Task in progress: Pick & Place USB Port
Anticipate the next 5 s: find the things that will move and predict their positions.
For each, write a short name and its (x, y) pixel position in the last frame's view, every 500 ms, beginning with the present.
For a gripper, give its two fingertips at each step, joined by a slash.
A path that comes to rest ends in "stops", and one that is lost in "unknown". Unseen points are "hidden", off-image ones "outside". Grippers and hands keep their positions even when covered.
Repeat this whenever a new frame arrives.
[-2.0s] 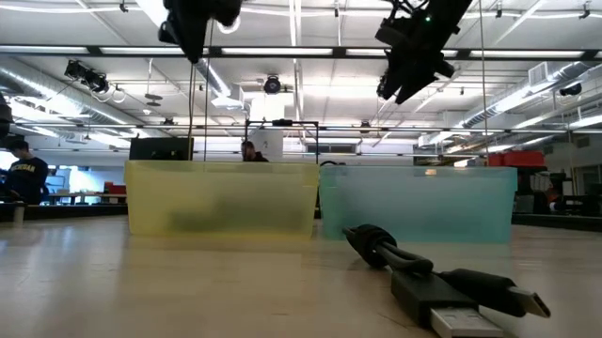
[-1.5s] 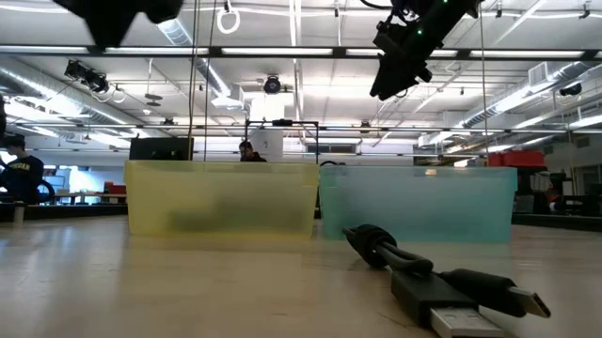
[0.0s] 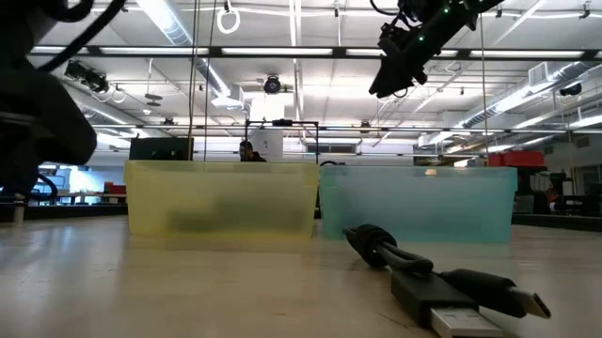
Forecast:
red and black coiled cable: hidden hidden (6, 124) (167, 52) (239, 23) (257, 32) (270, 37) (314, 58) (359, 80) (385, 145) (411, 210)
robot's left gripper: outside outside outside (198, 77)/(204, 71) (267, 25)/(270, 19) (285, 43)/(288, 37) (285, 42)/(288, 37) (276, 50)/(286, 30) (235, 62)/(247, 52) (232, 64)/(244, 55) (232, 65)/(243, 57)
robot's right gripper: (370, 93)/(377, 97) (370, 94)/(378, 98) (369, 93)/(376, 97) (347, 53)/(350, 67) (315, 12)/(317, 31) (283, 16)/(286, 36) (280, 21)/(280, 23) (290, 47)/(290, 47) (340, 67)/(340, 67) (377, 103)/(377, 103) (387, 127)/(397, 137)

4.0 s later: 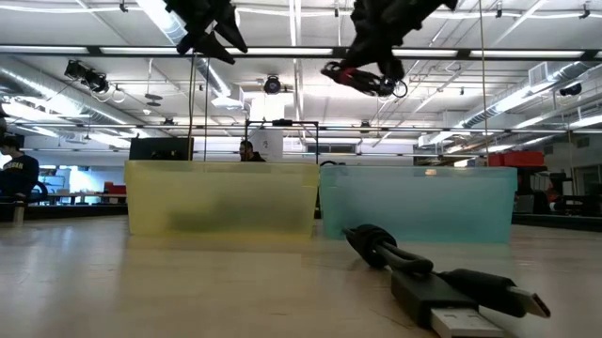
red and black coiled cable: (359, 80) (385, 145) (411, 210) (416, 223) stops
robot's right gripper: (340, 67)/(340, 67) (377, 103)/(377, 103) (387, 127)/(397, 137) (417, 73)/(438, 97) (586, 68)/outside outside outside outside outside outside outside

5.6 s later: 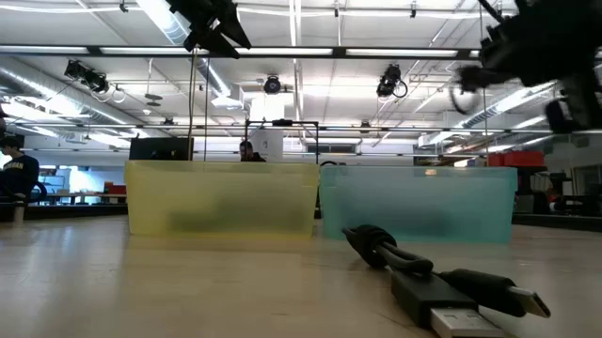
thin black bundled cable: (467, 88) (380, 67) (393, 110) (382, 121) (361, 218) (359, 226) stops
robot's right gripper: (494, 76)/(494, 76) (403, 56)/(403, 56) (409, 95)/(409, 95) (391, 110)/(391, 111) (392, 105)/(397, 119) (403, 55)/(409, 82) (469, 21)/(481, 56) (464, 83)/(476, 121) (452, 96)/(457, 130) (374, 93)/(389, 124) (398, 151)/(430, 192)

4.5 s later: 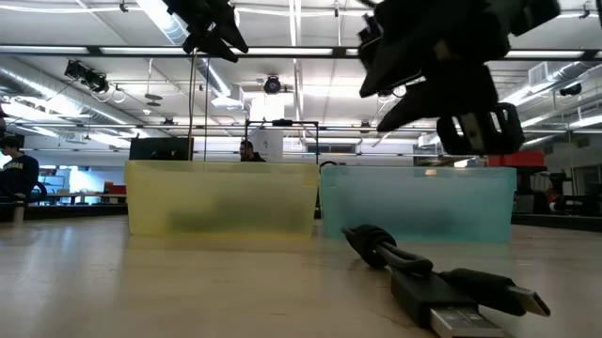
black USB cable with silver plugs: (442, 284) (442, 284) (442, 284) (440, 284) (430, 279) (372, 216) (296, 74) (375, 118) (404, 188) (403, 223) (403, 223)
robot's left gripper: (238, 61)/(247, 52) (233, 66)/(242, 58) (233, 66)/(242, 57) (233, 66)/(242, 58) (233, 66)/(242, 58) (233, 66)/(241, 59) (233, 66)/(241, 58) (233, 66)/(242, 58) (233, 66)/(242, 58) (234, 66)/(243, 57) (255, 96)/(261, 86)
robot's right gripper: (374, 93)/(389, 124) (398, 151)/(430, 192) (385, 184)/(429, 226) (360, 230)/(401, 259) (379, 274)/(384, 277) (321, 188)/(321, 188) (303, 57)/(303, 57) (385, 90)/(385, 90) (392, 133)/(407, 142) (369, 133)/(392, 146) (340, 112)/(352, 119)

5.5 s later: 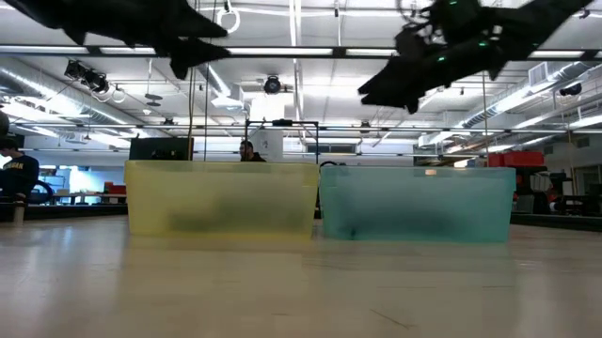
robot's left gripper: (234, 60)/(232, 43) (187, 14)/outside (178, 91)/(169, 68) (179, 74)/(164, 57) (172, 63)/(162, 45) (171, 63)/(161, 40) (171, 63)/(161, 40) (171, 63)/(161, 40) (171, 63)/(161, 40) (170, 59)/(160, 35) (160, 29)/(152, 4)
robot's right gripper: (355, 95)/(358, 104) (418, 60)/(414, 75) (440, 96)/(433, 109) (444, 97)/(436, 108) (457, 77)/(443, 93) (457, 77)/(444, 95) (468, 46)/(453, 66) outside/(485, 12) outside outside/(489, 7) (476, 77)/(462, 86)

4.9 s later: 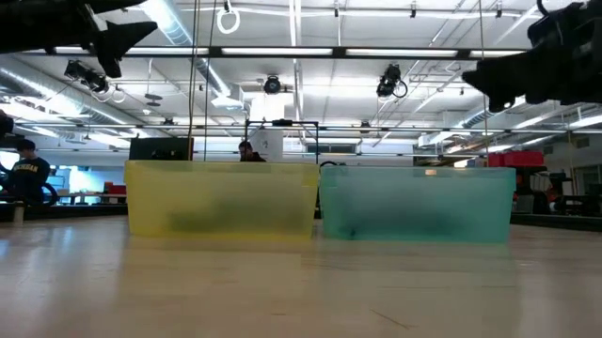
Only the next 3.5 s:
robot's left gripper: (160, 29)/(152, 3) (159, 27)/(152, 2) (159, 27)/(151, 1) (160, 55)/(145, 30) (156, 78)/(135, 59) (158, 85)/(141, 62) stops
robot's right gripper: (479, 65)/(465, 75) (477, 104)/(461, 109) (482, 100)/(465, 112) stops

